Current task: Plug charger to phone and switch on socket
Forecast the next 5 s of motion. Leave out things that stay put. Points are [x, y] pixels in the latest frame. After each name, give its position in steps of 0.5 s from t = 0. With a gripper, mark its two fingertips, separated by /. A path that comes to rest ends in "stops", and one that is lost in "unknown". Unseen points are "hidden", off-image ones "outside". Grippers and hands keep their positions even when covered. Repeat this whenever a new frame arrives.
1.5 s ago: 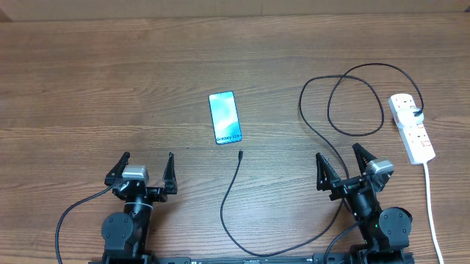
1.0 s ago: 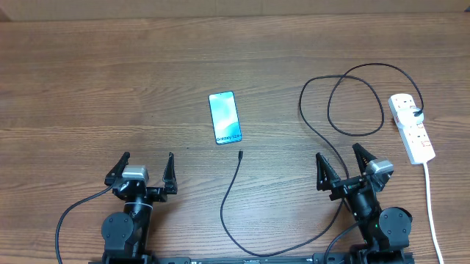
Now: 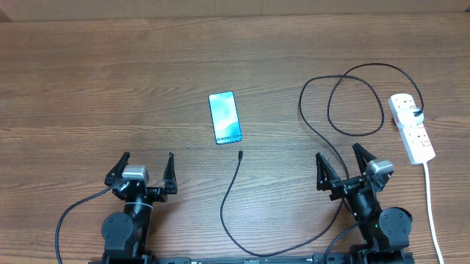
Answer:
robot's left gripper: [129, 155]/[168, 156] [129, 155]/[168, 156] [129, 155]/[168, 156] [129, 155]/[168, 156] [129, 155]/[168, 156] [129, 155]/[168, 156] [129, 155]/[168, 156] [129, 155]/[168, 156] [137, 149]/[176, 157] [119, 140]/[166, 148] [159, 124]/[195, 118]

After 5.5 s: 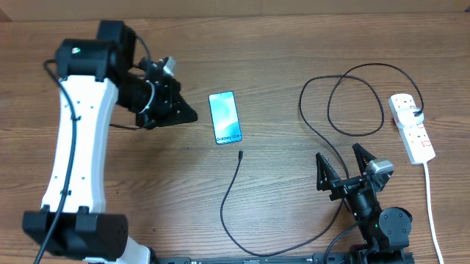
robot's left gripper: [194, 118]/[194, 118] [217, 120]/[217, 120] [226, 136]/[226, 136] [217, 140]/[233, 138] [208, 129]/[239, 125] [206, 125]/[238, 119] [207, 127]/[238, 122] [208, 130]/[233, 126] [209, 134]/[233, 130] [211, 128]/[242, 123] [213, 124]/[238, 120]

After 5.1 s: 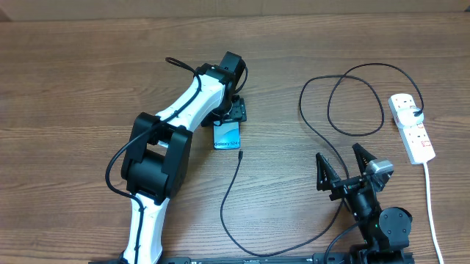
Galaxy smartphone with blue screen: [226, 123] [225, 141] [224, 146] [224, 146] [222, 145] [215, 142] [209, 139] stops
robot's left gripper: [214, 125]/[238, 121] [213, 144]/[236, 140] [211, 142]/[239, 137] [208, 144]/[240, 141] [211, 147]/[235, 145] [192, 143]/[222, 136] [190, 142]/[221, 134] [193, 142]/[225, 135] [196, 141]/[225, 135] [195, 142]/[226, 134] [199, 141]/[229, 134]

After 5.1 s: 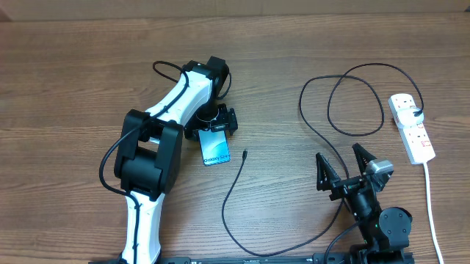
Galaxy smartphone with blue screen: [213, 139] [214, 138] [215, 138] [215, 138] [226, 131] [236, 133] [246, 135] stops
robot's left gripper: [198, 140]/[230, 134] [200, 140]/[228, 132] [202, 140]/[226, 134] [201, 139]/[226, 133] [216, 132]/[238, 124] [228, 135]/[249, 126] [233, 137]/[252, 127] [233, 136]/[255, 126] [231, 137]/[259, 126] [226, 139]/[256, 130] [227, 139]/[258, 132]
robot's right gripper: [319, 155]/[353, 146] [319, 155]/[353, 146] [319, 155]/[353, 146] [319, 155]/[353, 146] [318, 155]/[351, 146] [304, 164]/[329, 154] [291, 131]/[311, 134] [264, 145]/[285, 150] [264, 145]/[288, 150] [265, 145]/[290, 152] [278, 143]/[304, 154]

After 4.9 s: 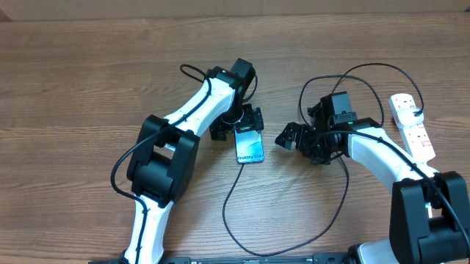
robot's left gripper: [226, 139]/[258, 132] [228, 140]/[260, 134] [229, 142]/[261, 137] [229, 140]/[261, 136] [233, 141]/[265, 138] [233, 144]/[266, 142] [233, 146]/[261, 144] [234, 143]/[257, 139] [246, 143]/[268, 137] [247, 144]/[269, 138] [247, 144]/[273, 136]
robot's right gripper: [278, 142]/[304, 153] [278, 143]/[305, 154] [278, 143]/[305, 154] [278, 143]/[305, 154] [278, 143]/[305, 154] [279, 143]/[306, 154] [279, 143]/[306, 154] [275, 145]/[301, 157] [261, 142]/[279, 149] [250, 150]/[259, 151] [255, 148]/[255, 148]

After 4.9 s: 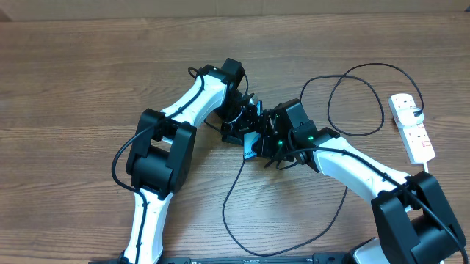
Galaxy smartphone with blue screen: [253, 130] [249, 119] [242, 107] [238, 106] [233, 105] [223, 119] [217, 124] [216, 126] [216, 122] stops
robot's left gripper: [247, 144]/[272, 137] [254, 129]/[266, 120] [256, 111]/[257, 104] [254, 104]/[254, 101] [248, 102]/[248, 102] [232, 121]/[232, 121] [219, 130]/[220, 130] [221, 128]/[221, 128] [222, 124]/[222, 124] stops
robot's right gripper: [255, 148]/[255, 148] [254, 136]/[254, 136] [239, 132]/[239, 132] [238, 131]/[238, 131] [230, 132]/[250, 145] [237, 152]/[263, 163] [239, 152]/[269, 162] [239, 155]/[257, 161] [248, 161]/[250, 162] [244, 155]/[251, 158] [255, 159]/[255, 159]

